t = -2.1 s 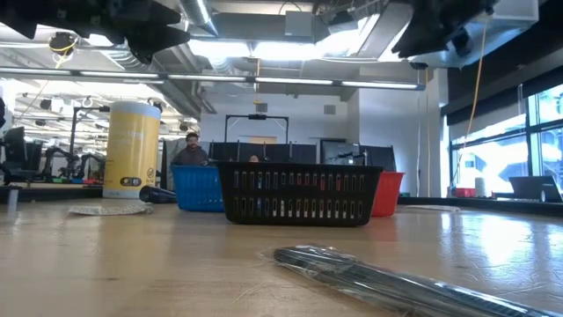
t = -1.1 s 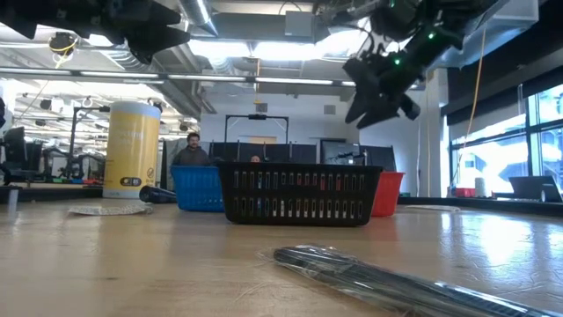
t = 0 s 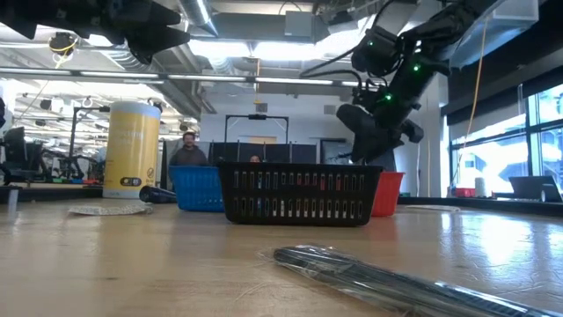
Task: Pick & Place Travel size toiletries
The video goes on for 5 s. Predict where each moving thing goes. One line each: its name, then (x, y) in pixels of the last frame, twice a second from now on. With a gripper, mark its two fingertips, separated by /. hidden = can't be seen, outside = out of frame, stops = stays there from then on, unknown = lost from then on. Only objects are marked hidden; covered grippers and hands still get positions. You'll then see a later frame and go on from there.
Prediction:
dark toiletry tube: hidden hidden hidden hidden (347, 145) (332, 110) (321, 80) (325, 78) (325, 108) (332, 117) (335, 128)
robot's right gripper: (351, 162)/(363, 162) (356, 161)/(360, 161) (356, 162)/(356, 162) (356, 160)/(356, 160) (348, 124)/(348, 124) (337, 85)/(337, 85) (332, 53)/(332, 53) (337, 49)/(337, 49) (340, 88)/(340, 89) (355, 97)/(355, 97) (357, 114)/(357, 114)

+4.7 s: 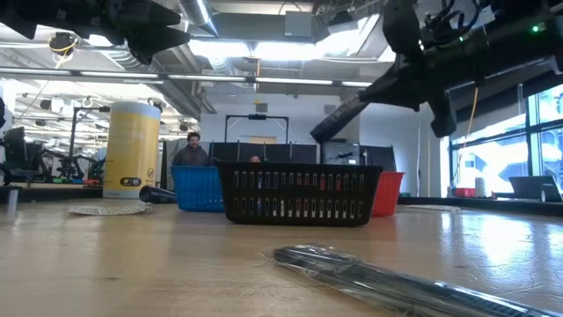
dark toiletry tube: (339, 119) (332, 136) (328, 146) (322, 159) (312, 174) hidden hidden hidden hidden hidden hidden
blue plastic basket: (223, 188) (223, 188) (223, 188) (220, 188) (213, 188) stops
red plastic basket: (347, 194) (347, 194) (347, 194) (343, 193) (334, 193) stops
robot's right gripper: (360, 98)/(360, 98) (353, 116)/(353, 116) (346, 123)/(346, 123) (342, 134)/(342, 135) (328, 161)/(328, 161) (323, 161)/(331, 166) (318, 133)/(333, 142) (315, 127)/(322, 133) (320, 124)/(321, 124) (324, 94)/(325, 94) (347, 74)/(347, 74)

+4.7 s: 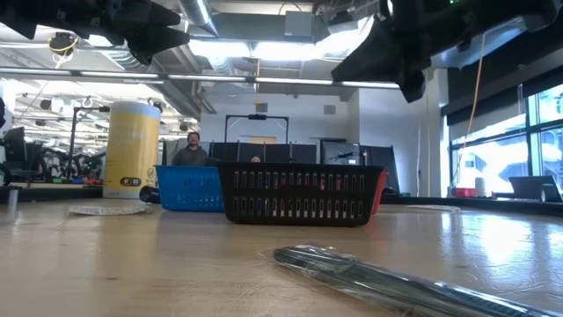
robot's left gripper: (189, 38)/(180, 21) (189, 38)/(180, 21) (189, 38)/(180, 21) (189, 38)/(180, 21) (189, 38)/(180, 21) (189, 38)/(180, 21) (189, 38)/(180, 21) (188, 38)/(179, 22) (188, 38)/(179, 22) (188, 38)/(179, 22) (191, 50)/(190, 35)
robot's right gripper: (332, 77)/(332, 77) (355, 58)/(355, 58) (368, 26)/(368, 26) (384, 59)/(384, 59) (373, 83)/(373, 83) (356, 117)/(356, 117) (355, 122)/(355, 122) (342, 104)/(342, 104) (331, 71)/(331, 71) (347, 111)/(347, 111) (384, 100)/(384, 100)

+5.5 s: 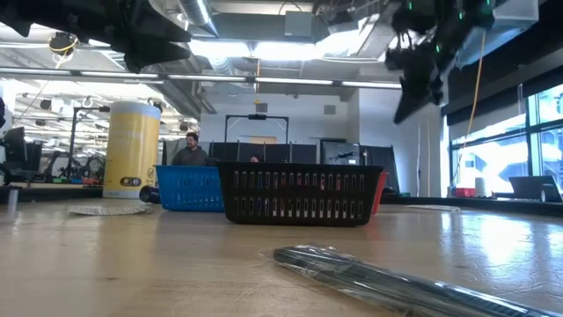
robot's right gripper: (394, 125)/(394, 125) (416, 167)/(417, 168) (418, 167)/(427, 171) (438, 192)/(454, 193) (430, 192)/(448, 195) (424, 206)/(442, 210) (407, 188)/(419, 197) (428, 191)/(439, 193) (426, 211)/(440, 212) (427, 214)/(436, 214) (431, 215)/(433, 215)

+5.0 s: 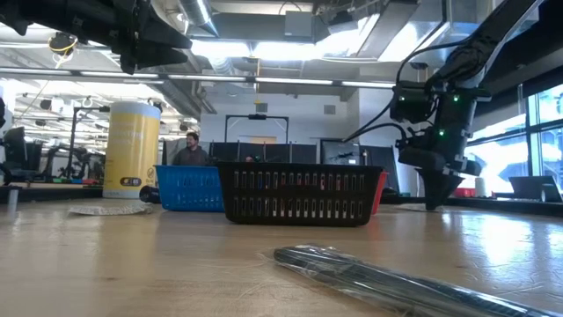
white plastic-wrapped toiletry packet: (421, 207) (404, 182) (364, 149) (344, 155) (345, 168) (340, 172) (334, 171) (326, 169) (308, 131) (294, 108) (295, 143)
robot's right gripper: (431, 215)/(433, 215) (415, 192)/(416, 192) (360, 133)/(360, 133) (348, 171)/(348, 171) (345, 179)/(345, 179) (343, 177)/(343, 177) (341, 176)/(341, 176) (340, 175)/(340, 175) (308, 136)/(308, 136) (310, 117)/(310, 117) (329, 145)/(329, 145)

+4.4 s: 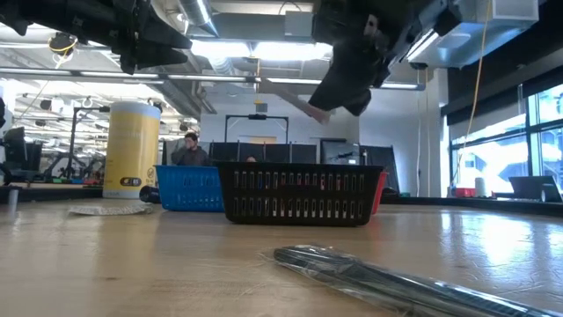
white plastic-wrapped toiletry packet: (294, 100) (295, 136) (296, 172) (297, 208) stops
robot's left gripper: (187, 58)/(191, 46) (187, 59)/(192, 44) (187, 59)/(192, 44) (187, 59)/(192, 44) (187, 59)/(192, 44) (187, 59)/(192, 45) (187, 59)/(192, 45) (187, 58)/(192, 43) (188, 58)/(192, 43) (185, 48)/(189, 34) (196, 55)/(188, 38)
robot's right gripper: (306, 113)/(306, 113) (327, 142)/(327, 142) (325, 146)/(325, 149) (338, 134)/(334, 142) (395, 109)/(393, 112) (412, 108)/(412, 109) (432, 80)/(432, 81) (456, 58)/(455, 59) (458, 54)/(455, 58) stops

